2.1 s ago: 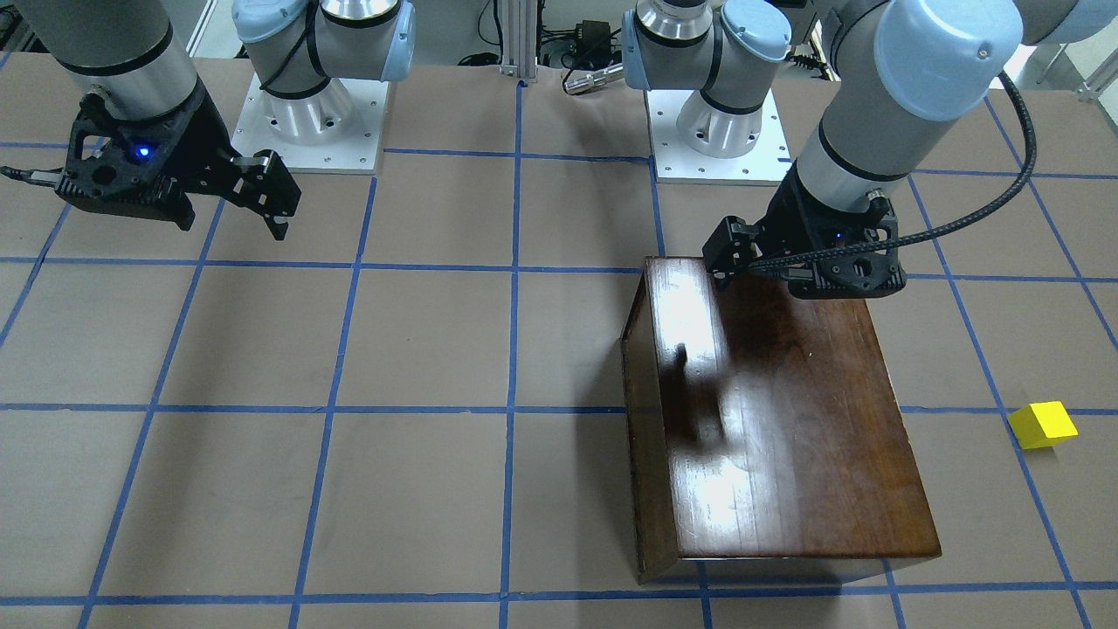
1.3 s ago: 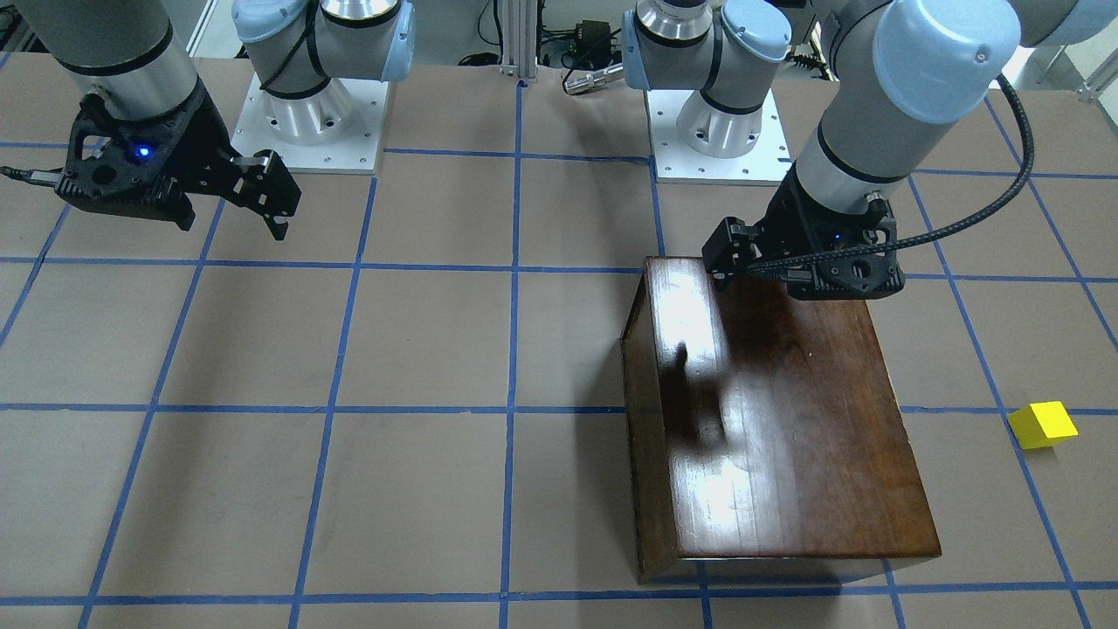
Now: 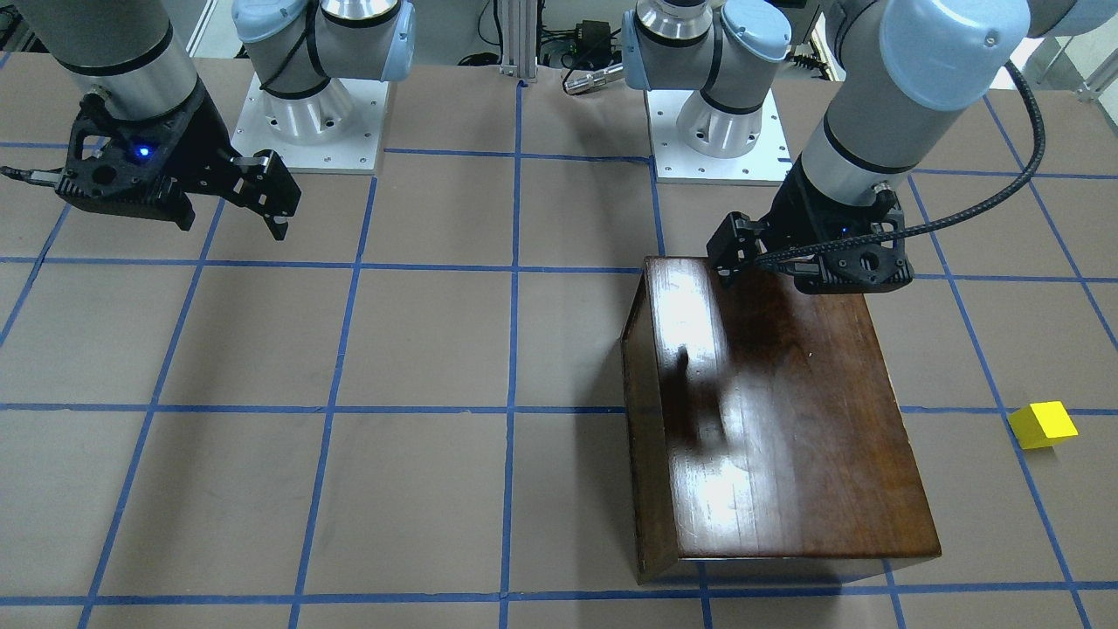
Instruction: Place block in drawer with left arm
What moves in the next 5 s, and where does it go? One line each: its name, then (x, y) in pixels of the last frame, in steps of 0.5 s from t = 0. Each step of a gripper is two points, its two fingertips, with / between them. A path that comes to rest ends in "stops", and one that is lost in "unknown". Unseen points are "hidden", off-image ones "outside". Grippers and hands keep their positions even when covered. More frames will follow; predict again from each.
robot's left gripper: (802, 281)/(724, 284) (807, 281)/(729, 284) (835, 285)/(758, 290) (958, 296)/(878, 301) (1056, 314)/(984, 314) (1062, 358)/(998, 353) (1015, 388)/(959, 379) (978, 403)/(921, 390) (962, 412)/(906, 397) (944, 422)/(891, 406) (935, 427)/(884, 411)

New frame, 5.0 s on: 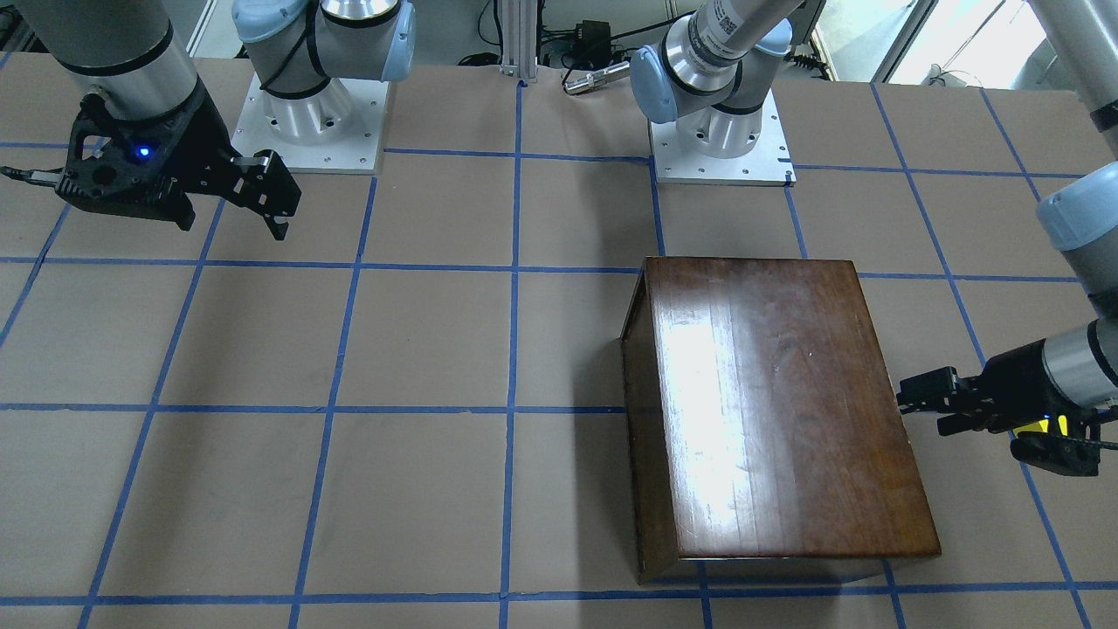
wooden drawer: hidden hidden hidden (798, 416) (804, 416) (809, 416) (815, 416) (820, 416) (824, 416) (829, 416) (838, 416)
robot's left gripper: (935, 427)/(884, 411) (931, 428)/(880, 413) (929, 430)/(879, 415) (941, 434)/(889, 419) (955, 437)/(899, 421) (958, 439)/(902, 421) (963, 440)/(907, 420) (965, 440)/(908, 420) (968, 436)/(912, 415) (975, 438)/(919, 415) (980, 440)/(923, 416)

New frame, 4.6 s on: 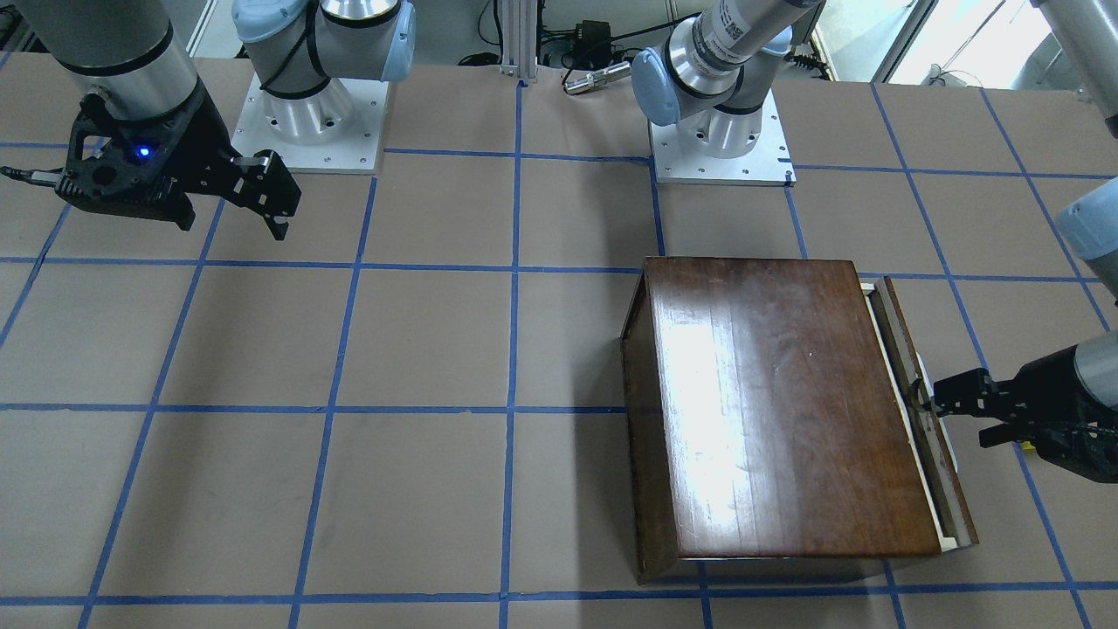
wooden drawer: (830, 416) (839, 416) (849, 417) (858, 418) (865, 418) (875, 418) (888, 419) (895, 419) stops
robot's left gripper: (977, 439)/(920, 415) (980, 440)/(924, 416) (996, 441)/(939, 418) (1007, 443)/(949, 420) (1013, 446)/(955, 422) (1024, 449)/(964, 424) (1036, 448)/(977, 422) (1052, 452)/(992, 426) (1056, 451)/(995, 424) (1063, 439)/(1001, 414) outside/(1067, 395)

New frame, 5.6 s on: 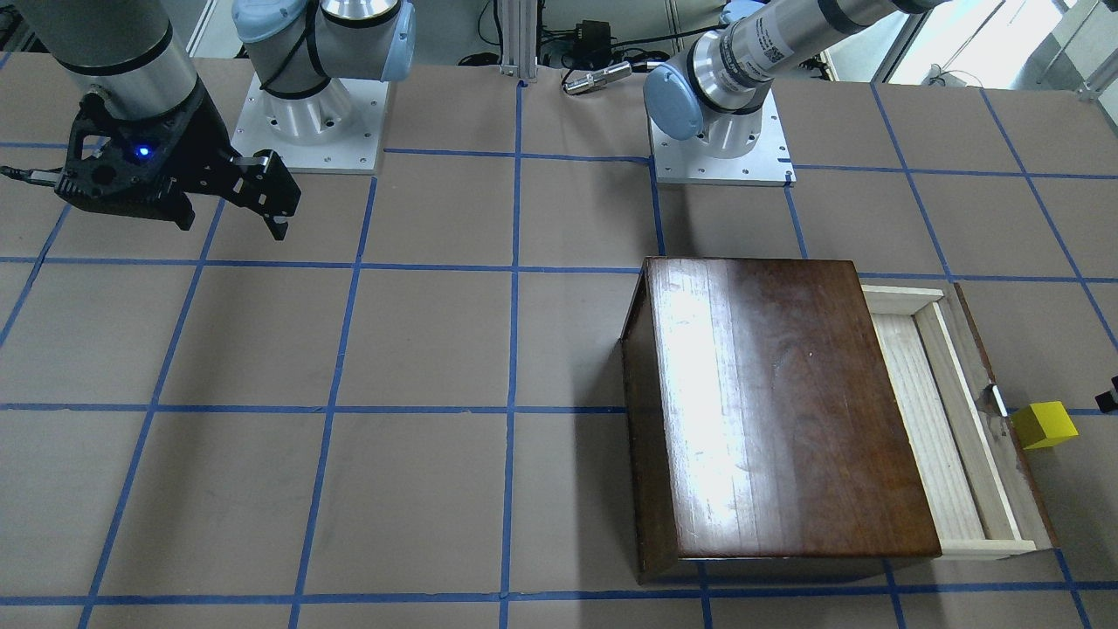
yellow block: (1043, 425) (1043, 425) (1043, 425) (1044, 424) (1045, 423) (1056, 416) (1092, 392) (1096, 377) (1033, 382) (994, 390) (957, 398)
robot's left gripper: outside/(1103, 405) outside/(1067, 425) (1088, 425)/(1038, 428) (1073, 428)/(1024, 431) (1064, 427)/(1019, 430) (1072, 425)/(1042, 426) outside/(1098, 403) outside/(1107, 386) (1060, 390)/(1016, 385) (988, 400)/(950, 396) (961, 403)/(925, 400)

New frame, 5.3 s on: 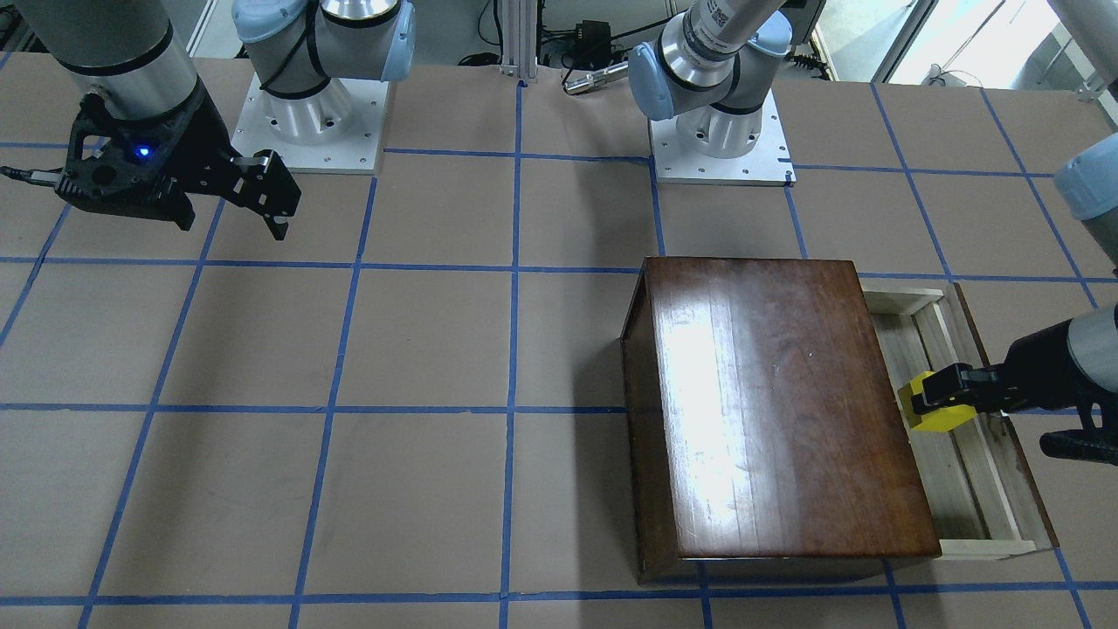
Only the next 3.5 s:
robot's left gripper: (948, 410)/(914, 406) (941, 417)/(907, 413) (961, 416)/(908, 410) (994, 405)/(930, 400) (1011, 375)/(937, 373) (938, 339)/(855, 339) (828, 316)/(746, 315) (800, 291)/(720, 288)

